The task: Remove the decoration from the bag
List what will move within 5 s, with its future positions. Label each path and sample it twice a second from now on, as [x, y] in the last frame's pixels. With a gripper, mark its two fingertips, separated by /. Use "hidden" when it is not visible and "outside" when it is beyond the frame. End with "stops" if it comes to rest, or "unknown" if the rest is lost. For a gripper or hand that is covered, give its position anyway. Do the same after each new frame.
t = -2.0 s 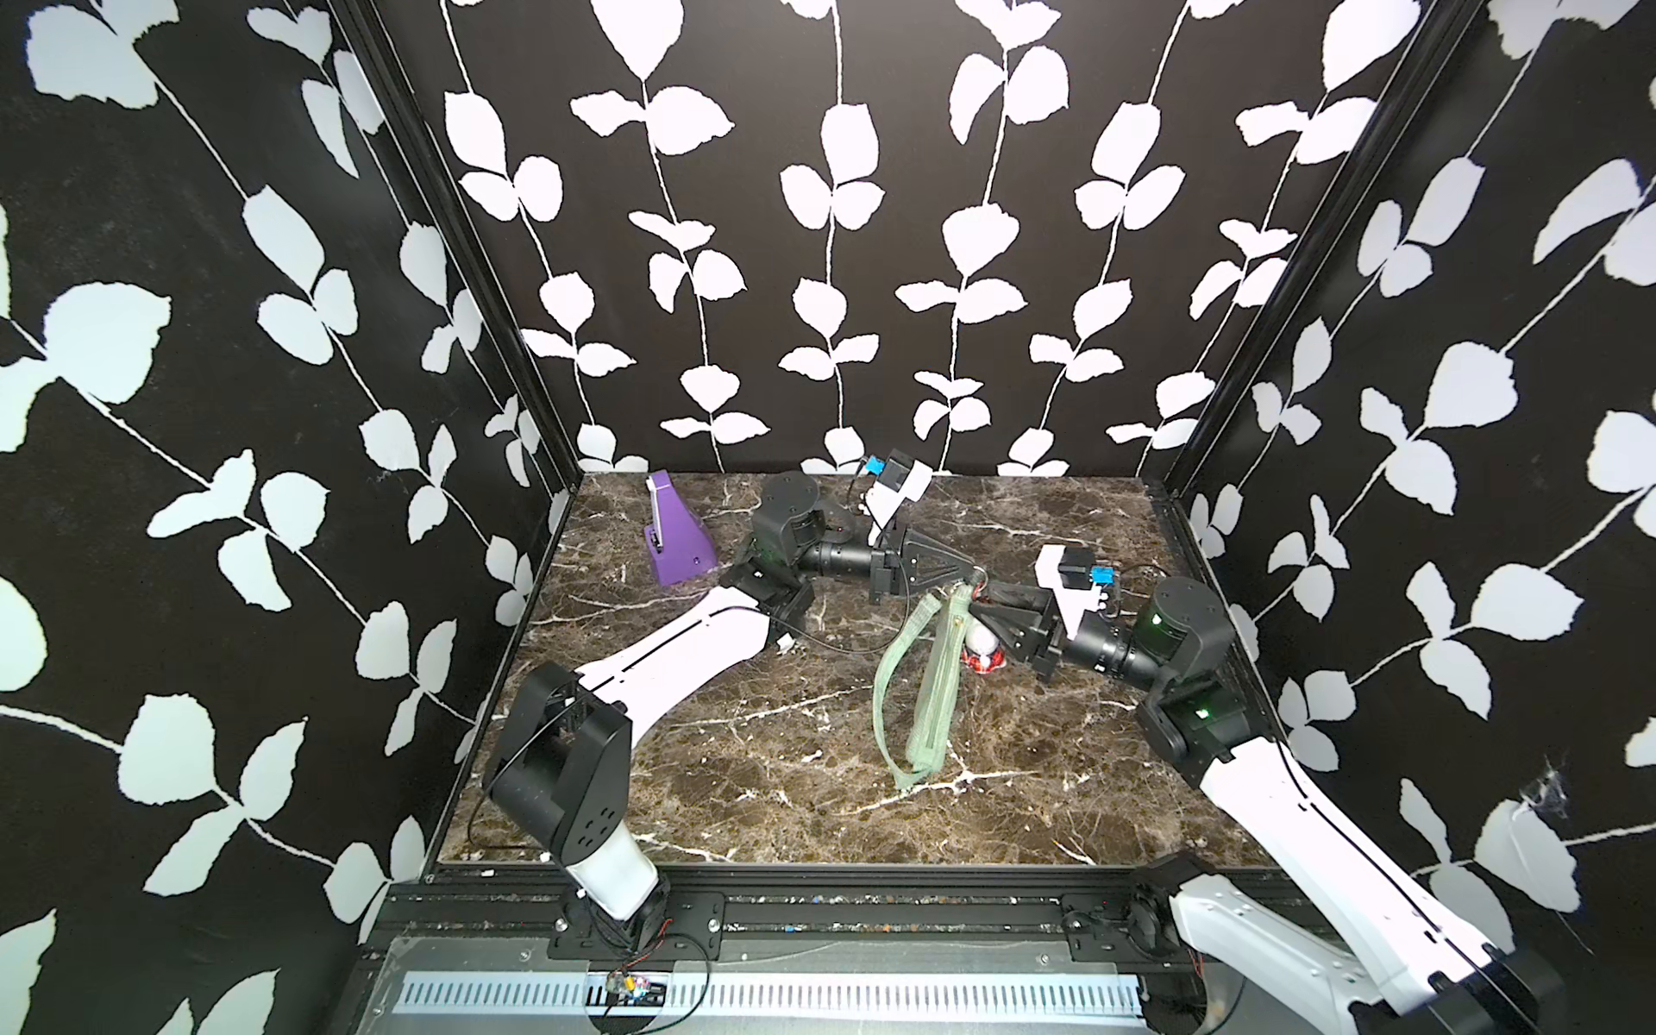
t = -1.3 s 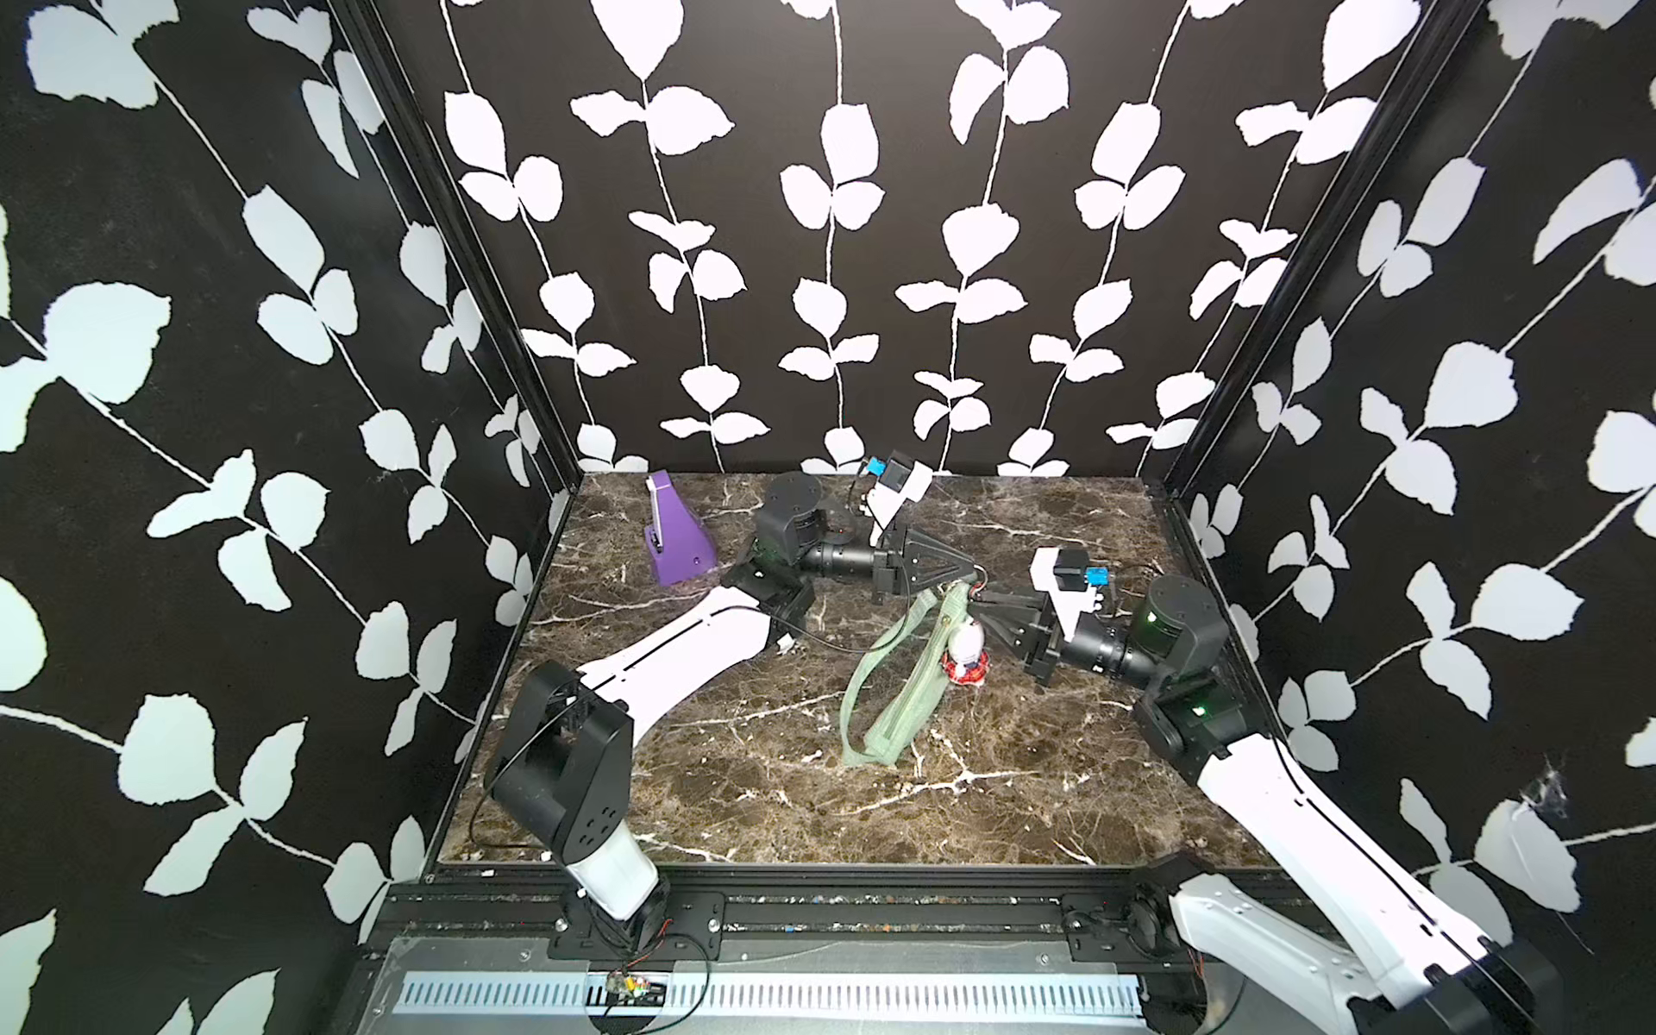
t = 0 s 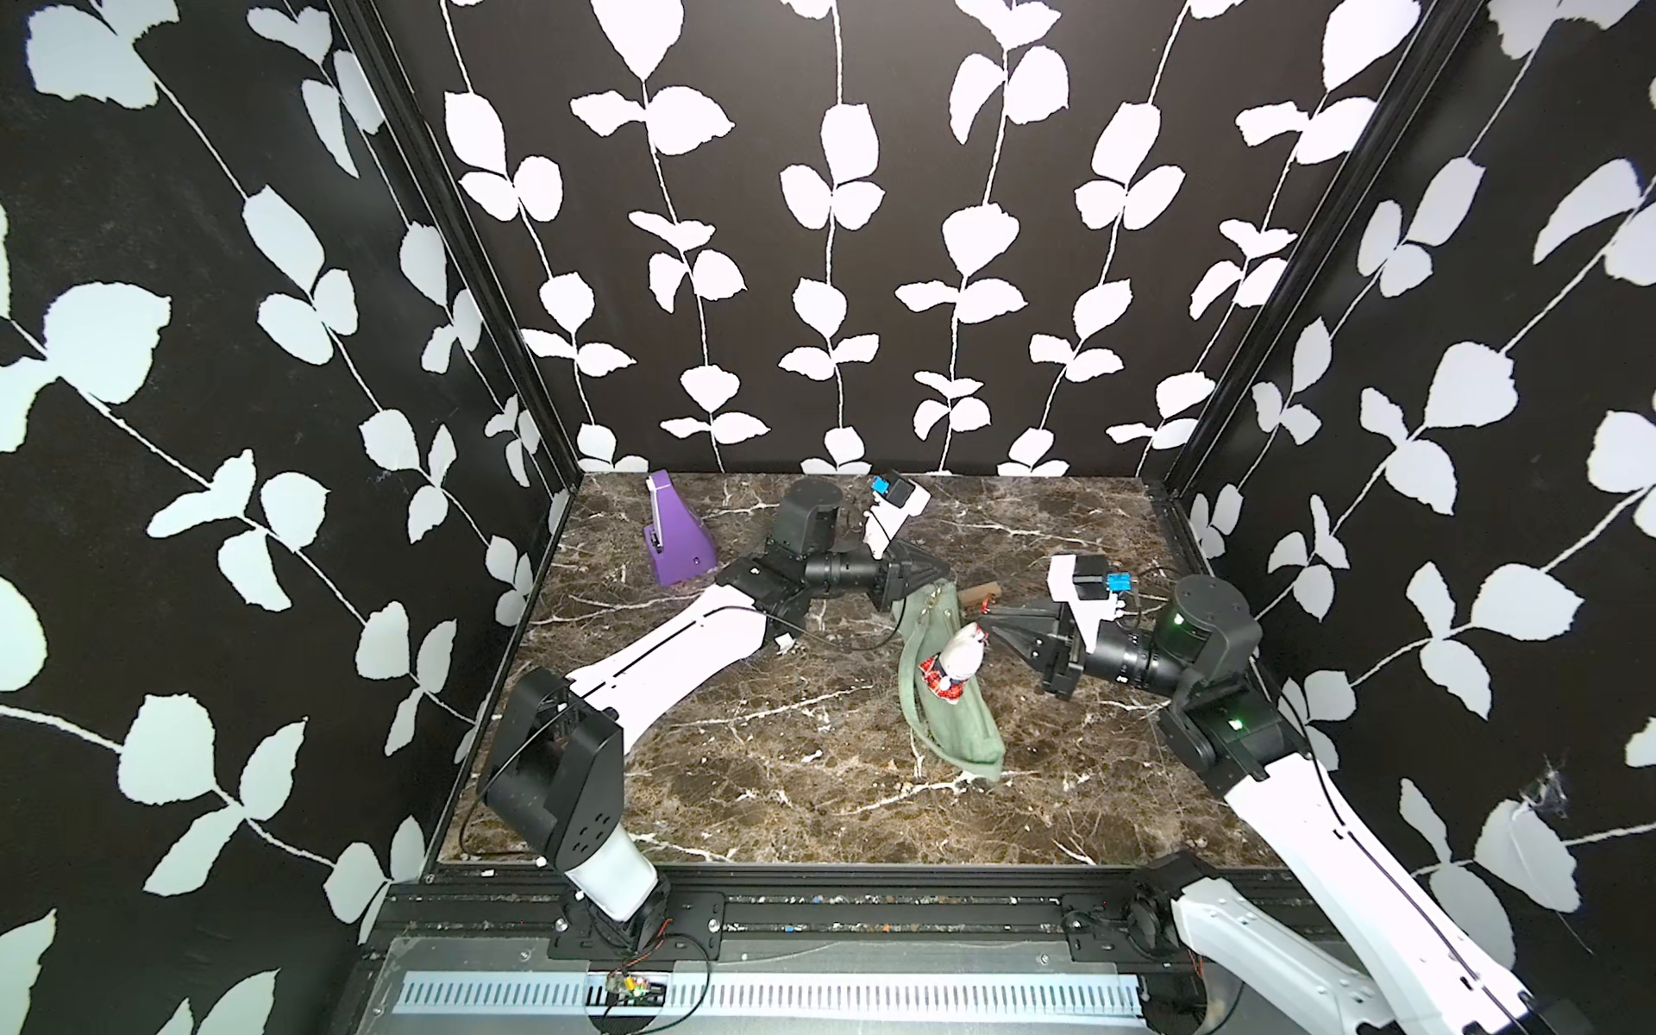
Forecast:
green fabric bag: [944, 683] [921, 639] [947, 598] [944, 618] [932, 629] stops
red and white plush charm: [955, 662] [970, 675] [978, 665] [1009, 655] [1009, 653] [1001, 648] [991, 642] [983, 635] [976, 629] [974, 606] [940, 607]
left gripper: [947, 569]/[944, 577] [890, 536]/[887, 543] [869, 538]/[864, 546] [877, 605]/[869, 618] [875, 593]/[858, 618] [921, 596]/[899, 624] [970, 607]/[950, 629] [977, 612]/[963, 630] [983, 616]/[976, 631] [974, 595]/[969, 612] [939, 597]/[932, 614]
right gripper: [983, 616]/[981, 621] [1001, 629]/[999, 637] [1007, 613]/[1004, 621] [1035, 621]/[1032, 629] [1035, 619]/[1032, 627] [1026, 616]/[1023, 624] [1015, 611]/[1012, 619] [1009, 606]/[1007, 613] [1004, 600]/[1001, 608] [1010, 600]/[997, 611] [1021, 602]/[1000, 614]

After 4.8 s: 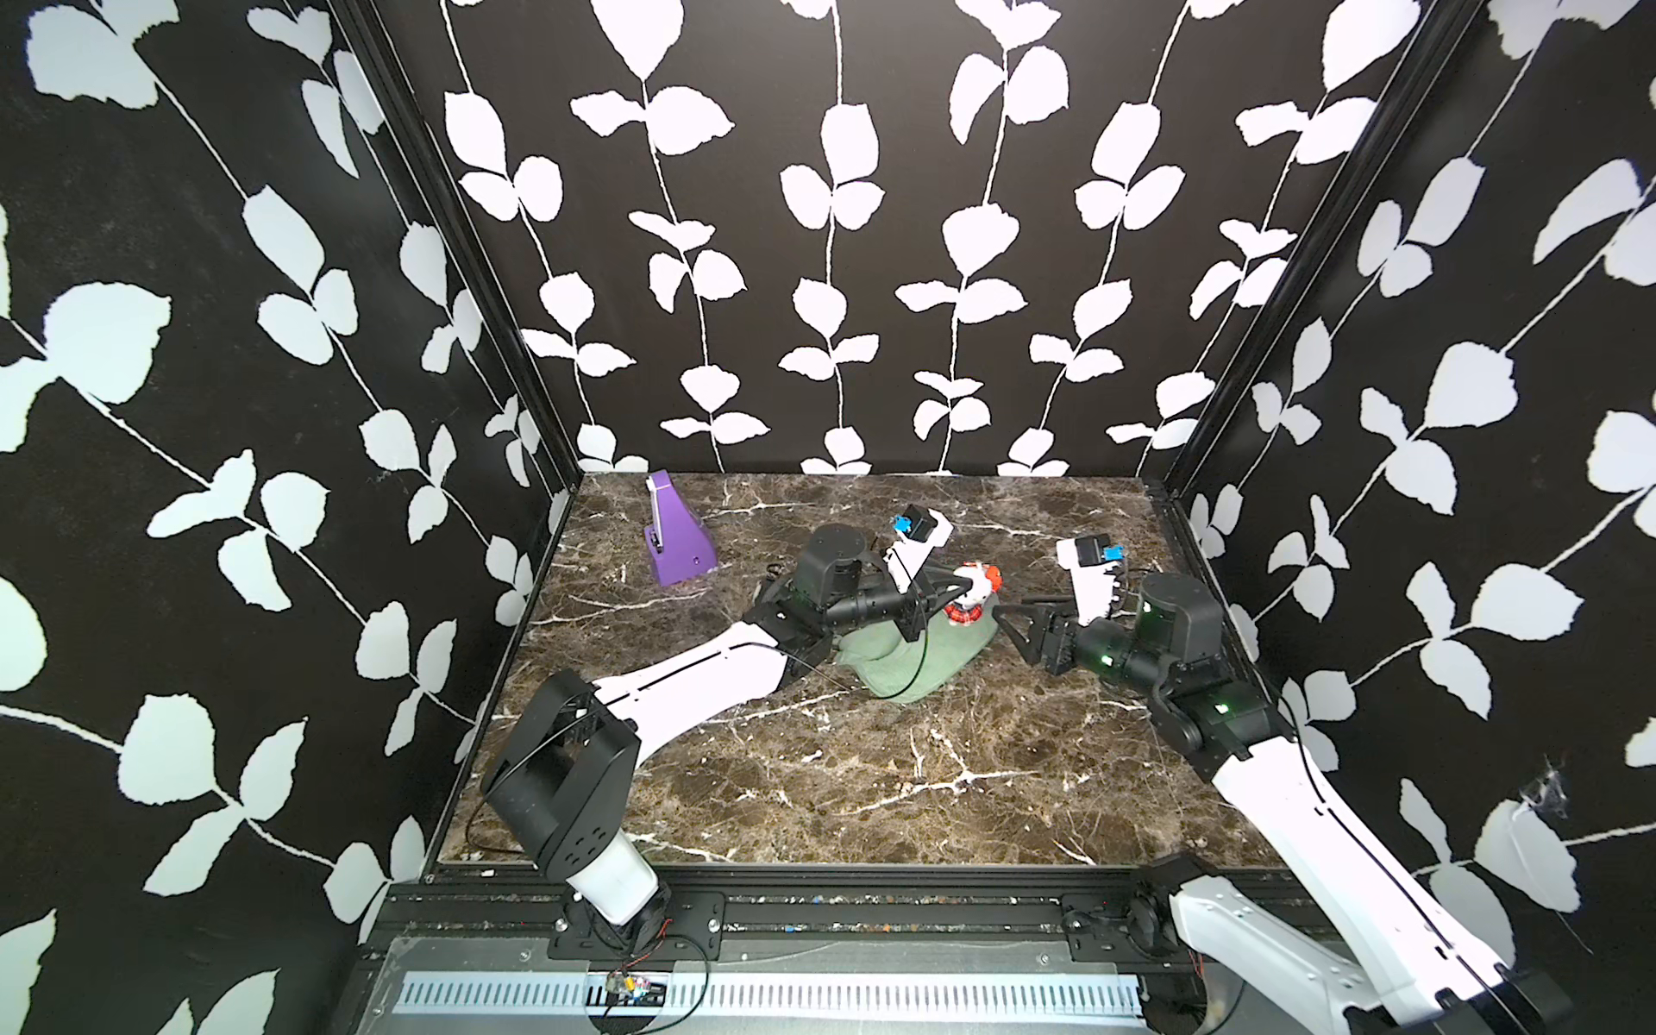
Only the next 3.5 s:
red and white plush charm: [973, 593] [890, 627] [807, 662] [801, 676] stops
left gripper: [968, 582]/[965, 600] [897, 618]/[882, 634] [825, 655]/[800, 668] [789, 640]/[735, 647] [727, 598]/[644, 600] [684, 618]/[603, 622] [697, 619]/[613, 620] [701, 616]/[616, 616]
right gripper: [1014, 600]/[994, 613] [1031, 604]/[1009, 616] [1048, 608]/[1025, 618] [1075, 605]/[1040, 613] [1113, 603]/[1061, 608] [1140, 615]/[1066, 618] stops

